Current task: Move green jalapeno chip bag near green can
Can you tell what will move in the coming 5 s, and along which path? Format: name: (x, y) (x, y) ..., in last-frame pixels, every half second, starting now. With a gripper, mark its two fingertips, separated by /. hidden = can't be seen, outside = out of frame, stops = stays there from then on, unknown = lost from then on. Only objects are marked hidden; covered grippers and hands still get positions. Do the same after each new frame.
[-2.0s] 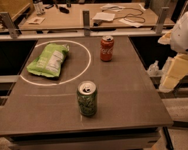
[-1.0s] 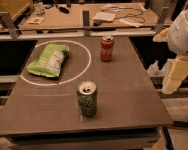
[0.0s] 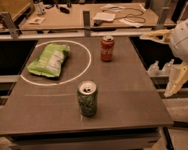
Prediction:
robot gripper: (140, 37)/(166, 96) (129, 39)/(162, 96) (125, 40)/(161, 97) (118, 38)/(154, 91) (108, 36)/(146, 85) (94, 34)/(133, 78) (82, 33)/(121, 71) (73, 31)/(110, 67) (67, 27)/(99, 64) (61, 25)/(91, 63) (59, 26)/(89, 64)

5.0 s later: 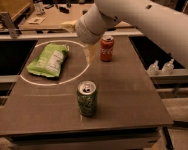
green jalapeno chip bag: (49, 61) (49, 61) (49, 61) (49, 61) (46, 60) (42, 59) (38, 57) (39, 56) (43, 56) (46, 58) (42, 63)
robot gripper: (59, 26)/(89, 64) (50, 29)/(79, 64) (44, 33)/(72, 65) (37, 38)/(67, 67) (38, 43)/(62, 64) (41, 47)/(55, 61) (39, 48)/(50, 57) (39, 48)/(49, 54) (43, 47)/(53, 54) (46, 48)/(56, 55) (44, 52)/(54, 59)

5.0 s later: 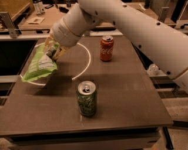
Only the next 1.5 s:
green jalapeno chip bag: (42, 63) (42, 74) (47, 80) (51, 83)
robot gripper: (44, 52)/(54, 59) (45, 61)/(55, 69) (51, 67)/(60, 75) (55, 69)/(64, 78)

